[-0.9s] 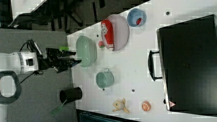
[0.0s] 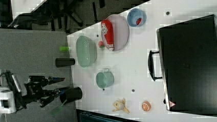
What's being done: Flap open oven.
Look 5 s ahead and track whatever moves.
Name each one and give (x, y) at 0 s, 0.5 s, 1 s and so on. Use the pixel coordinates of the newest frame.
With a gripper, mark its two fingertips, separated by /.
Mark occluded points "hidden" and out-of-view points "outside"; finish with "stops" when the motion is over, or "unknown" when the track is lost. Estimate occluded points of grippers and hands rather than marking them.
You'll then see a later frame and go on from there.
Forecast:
oven door with black handle: (160, 65) (160, 65) (160, 65) (160, 65) (160, 65) (160, 65) (160, 65) (156, 65) (153, 65) stops
robot gripper: (65, 79)/(70, 88) (83, 80)/(87, 86) (101, 81)/(105, 85) (118, 78)/(121, 80) (135, 73)/(138, 74) (151, 69)/(154, 67) (159, 68)/(161, 67) (152, 67)/(154, 66) (145, 66)/(147, 65) stops

